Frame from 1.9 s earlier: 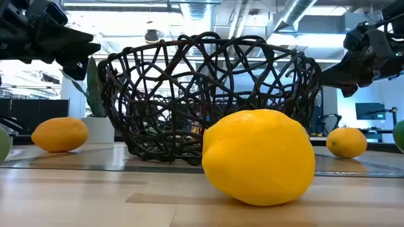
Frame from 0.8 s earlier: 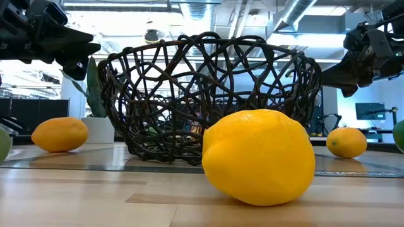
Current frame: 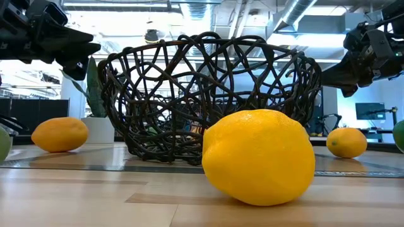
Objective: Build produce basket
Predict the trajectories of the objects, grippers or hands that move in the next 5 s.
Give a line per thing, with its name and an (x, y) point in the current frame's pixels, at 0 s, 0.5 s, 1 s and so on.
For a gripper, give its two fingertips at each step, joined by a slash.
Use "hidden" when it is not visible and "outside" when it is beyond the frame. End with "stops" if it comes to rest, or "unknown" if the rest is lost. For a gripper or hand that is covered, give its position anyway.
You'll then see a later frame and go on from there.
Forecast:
yellow lemon: (347, 143) (347, 143) (347, 143) (347, 143) (347, 143) (347, 143) (347, 143) (347, 143) (348, 143) (354, 143) (360, 143)
robot's left gripper: (97, 48)/(91, 41) (103, 47)/(99, 38) (106, 46)/(104, 37) (105, 49)/(103, 39) (106, 39)/(104, 30) (94, 42)/(94, 37) (90, 42)/(91, 36) (93, 45)/(95, 37) (96, 54)/(99, 47) (101, 53)/(105, 46) (102, 53)/(106, 45)
robot's right gripper: (312, 82)/(311, 83) (308, 68)/(308, 69) (315, 10)/(314, 14) (317, 3)/(318, 19) (340, 46)/(349, 54) (355, 76)/(375, 79) (368, 102)/(375, 103) (349, 111)/(335, 112) (357, 120)/(340, 124) (350, 133)/(332, 135) (360, 143)/(342, 145)

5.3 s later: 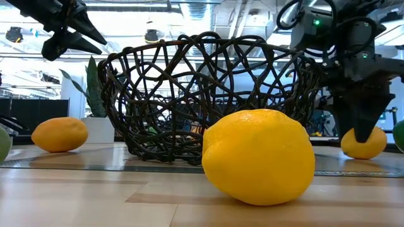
yellow lemon: (364, 143) (328, 98) (272, 31) (241, 52) (222, 94) (199, 124) (181, 131) (177, 132) stops
orange mango: (60, 134) (60, 134) (60, 134) (60, 134) (60, 134) (60, 134) (60, 134) (60, 134) (60, 134) (64, 134) (74, 119)
robot's left gripper: (102, 53)/(106, 45) (102, 53)/(106, 45) (102, 52)/(105, 45) (91, 62)/(94, 55) (84, 69)/(87, 62) (83, 69)/(87, 63) (85, 92)/(88, 90) (63, 112)/(68, 109) (57, 114)/(68, 104) (59, 144)/(73, 139) (58, 140)/(67, 140)
robot's right gripper: (362, 143)/(351, 144) (318, 92)/(313, 94) (261, 12)/(261, 20) (227, 56)/(233, 69) (212, 40)/(219, 56) (216, 40)/(224, 57) outside/(221, 12) outside outside outside outside

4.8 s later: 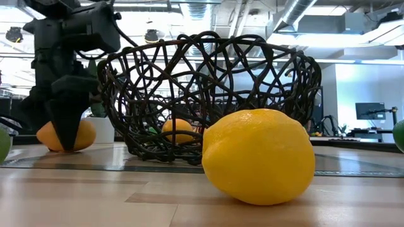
orange mango: (66, 134) (88, 94) (141, 27) (199, 63) (218, 104) (216, 122) (215, 132) stops
robot's left gripper: (47, 159)/(59, 159) (79, 112)/(88, 107) (140, 41)/(147, 29) (218, 74)/(222, 65) (212, 127)/(213, 125) (206, 134)/(208, 133) (204, 132)/(212, 133) (188, 87)/(187, 88) (183, 49)/(178, 41) (148, 94)/(134, 92) (158, 109)/(144, 113)

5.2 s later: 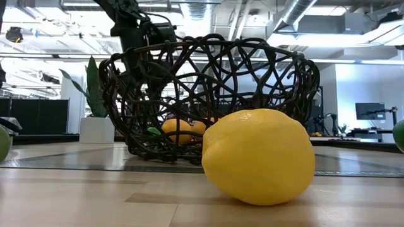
robot's left gripper: (157, 113)/(141, 118) (163, 117)/(148, 123) (163, 133)/(147, 139) (157, 136)/(148, 141) (183, 80)/(182, 80) outside outside outside outside outside outside

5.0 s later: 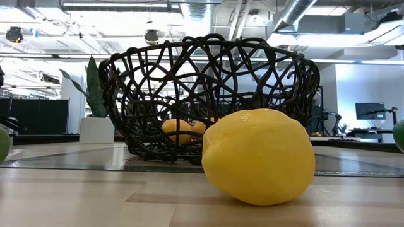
dark green lime: hidden hidden hidden hidden hidden (219, 3) (227, 34) (241, 86) hidden hidden hidden
robot's right gripper: outside outside outside outside outside outside (238, 27)/(238, 28) (234, 79)/(234, 79) (240, 107)/(240, 107) (237, 112)/(241, 114) (217, 60)/(225, 70)

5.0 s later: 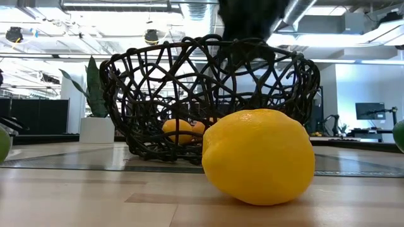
light green pear: (2, 145) (2, 145) (2, 145) (2, 145) (2, 145) (11, 148) (14, 107) hidden hidden hidden hidden
robot's left gripper: outside (51, 37)/(66, 25) outside/(2, 31) outside outside outside outside outside outside outside outside
robot's right gripper: (217, 60)/(225, 70) outside outside outside outside outside outside outside outside outside outside

